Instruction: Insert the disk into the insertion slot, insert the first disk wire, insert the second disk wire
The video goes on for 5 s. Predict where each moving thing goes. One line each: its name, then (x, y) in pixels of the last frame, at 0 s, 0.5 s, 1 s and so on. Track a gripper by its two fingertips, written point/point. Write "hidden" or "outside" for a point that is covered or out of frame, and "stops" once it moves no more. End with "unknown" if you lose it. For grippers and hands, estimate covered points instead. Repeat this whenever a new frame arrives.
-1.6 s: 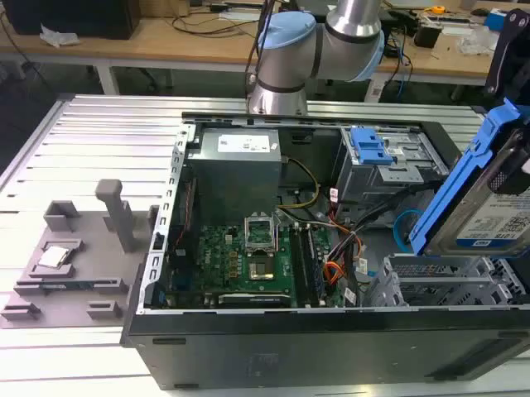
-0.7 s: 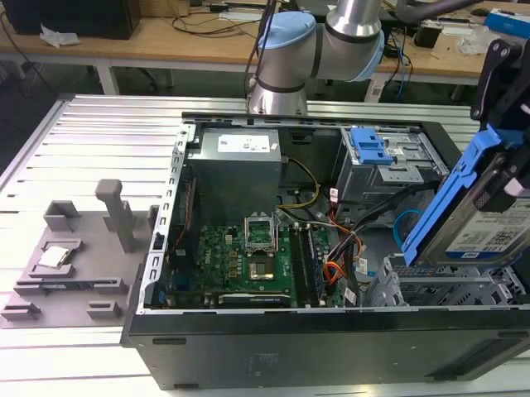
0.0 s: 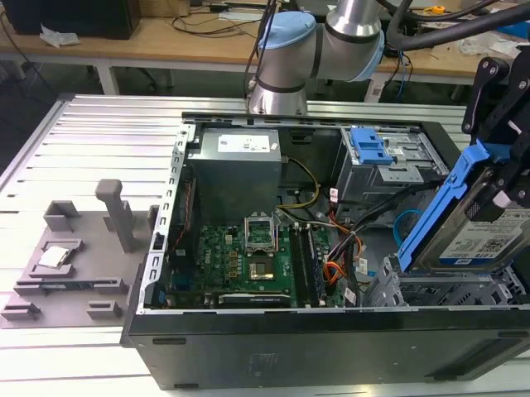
hard disk in blue caddy: (484, 213) (481, 209) (478, 209) (475, 214) (472, 219) (468, 225) (463, 232) (462, 233) (461, 234) (460, 236) (453, 246)
gripper: (466, 194)/(482, 218) (463, 188)/(478, 212) (460, 189)/(474, 211) (457, 195)/(471, 218) (455, 199)/(469, 222) (450, 207)/(463, 229) (444, 215)/(456, 238) (442, 218)/(454, 240) (442, 218)/(454, 240) (442, 218)/(454, 240) (440, 212)/(458, 245)

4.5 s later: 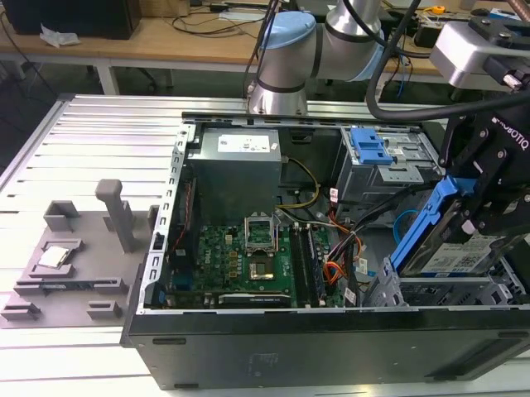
hard disk in blue caddy: (460, 236) (453, 246) (446, 257) (439, 267) (432, 277) stops
gripper: (442, 218)/(454, 240) (440, 212)/(458, 245) (439, 209)/(460, 247) (444, 224)/(451, 235) (447, 229)/(448, 229) (449, 231)/(449, 231) (451, 238)/(451, 238) (453, 241)/(453, 241) stops

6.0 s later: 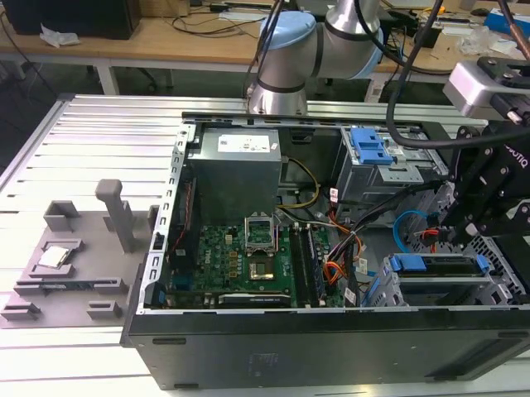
red and orange power cable with black connector: (436, 236) (436, 236) (436, 236) (437, 238) (437, 238) (441, 242) (443, 245) (445, 245) (446, 246) (444, 246) (442, 246)
gripper: (452, 228)/(461, 244) (449, 225)/(457, 240) (447, 230)/(455, 245) (449, 233)/(454, 242) (450, 236)/(453, 240) (454, 242)/(457, 247) (457, 246)/(460, 251) (462, 247)/(465, 252) (464, 249)/(467, 253) (461, 249)/(464, 253) (457, 249)/(459, 254)

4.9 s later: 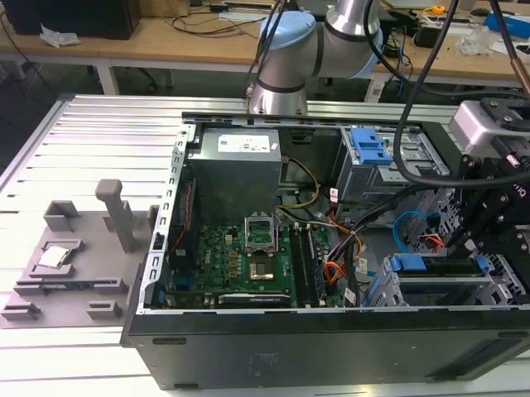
gripper: (457, 249)/(460, 254) (456, 251)/(459, 255) (456, 251)/(459, 256) (457, 253)/(459, 258) (456, 255)/(458, 260) (454, 252)/(460, 262) (459, 242)/(467, 258) (477, 232)/(477, 232) (480, 228)/(480, 228) (480, 228)/(480, 228) (475, 220)/(485, 236)

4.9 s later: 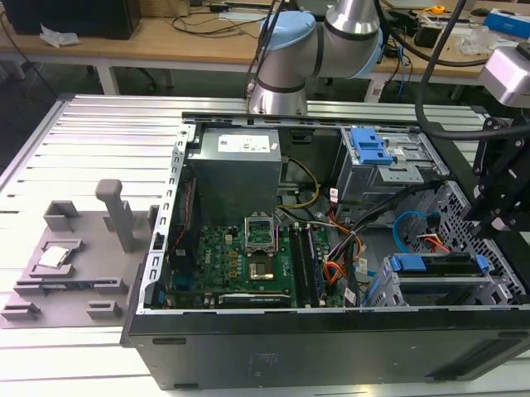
blue SATA data cable: (409, 225) (409, 225) (409, 225) (409, 225) (409, 225) (410, 226) (411, 227) (412, 228) (414, 231) (416, 236) (416, 236)
gripper: (475, 220)/(485, 236) (474, 221)/(486, 237) (461, 208)/(472, 222) (438, 206)/(448, 221) (427, 212)/(437, 226) (427, 218)/(437, 232) (430, 223)/(434, 227) (431, 224)/(434, 229) (440, 242)/(444, 247) (439, 247)/(442, 252) (439, 250)/(442, 255)

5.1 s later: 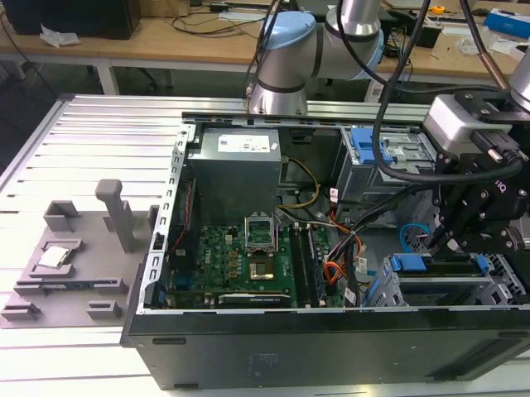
gripper: (440, 250)/(443, 255) (442, 252)/(445, 257) (443, 253)/(446, 257) (442, 254)/(445, 259) (442, 253)/(445, 258) (443, 252)/(445, 257) (441, 253)/(443, 258) (440, 256)/(443, 260) (441, 257)/(443, 262) (439, 254)/(445, 265) (448, 243)/(453, 253)

